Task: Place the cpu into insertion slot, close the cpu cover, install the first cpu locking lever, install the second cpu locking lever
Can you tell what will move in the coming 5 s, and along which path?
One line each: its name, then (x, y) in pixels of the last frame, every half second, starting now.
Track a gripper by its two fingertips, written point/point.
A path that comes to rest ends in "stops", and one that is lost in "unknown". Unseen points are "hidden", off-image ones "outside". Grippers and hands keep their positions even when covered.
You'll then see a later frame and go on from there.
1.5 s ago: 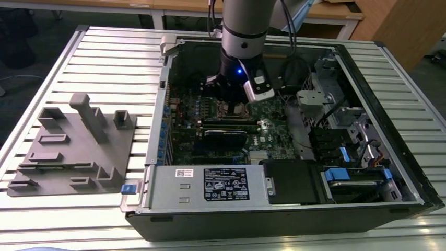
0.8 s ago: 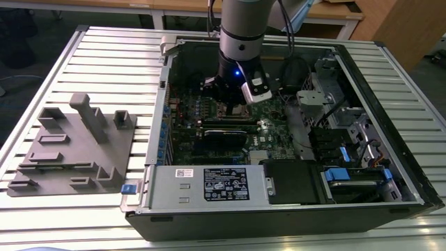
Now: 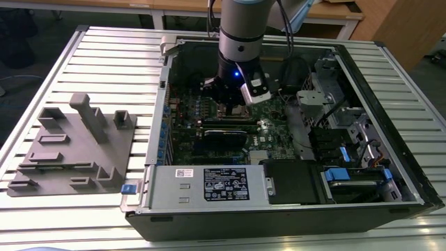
gripper: (229, 112)/(229, 112) (229, 113)/(229, 113) (229, 113)/(229, 113) (228, 113)/(228, 113) (226, 114)/(226, 114) (225, 114)/(225, 114) (225, 116)/(224, 116) (224, 117)/(224, 116) stops

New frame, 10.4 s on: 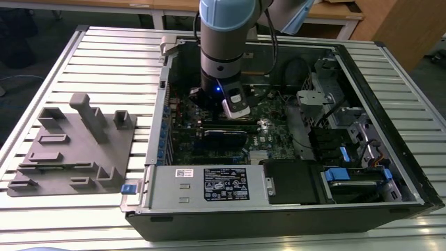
gripper: (216, 117)/(215, 117) (216, 117)/(215, 117) (216, 115)/(216, 115) (216, 112)/(216, 112) (216, 109)/(216, 109) (216, 108)/(216, 108) (217, 108)/(217, 108) (217, 108)/(217, 108) (218, 108)/(218, 108) stops

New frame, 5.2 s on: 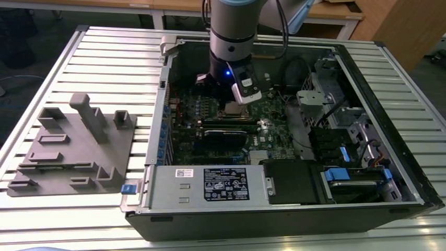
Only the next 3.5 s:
gripper: (222, 107)/(222, 107) (224, 106)/(224, 106) (225, 106)/(224, 106) (225, 106)/(225, 106) (226, 105)/(226, 105) (226, 104)/(226, 104) (227, 102)/(227, 102) (231, 101)/(231, 101)

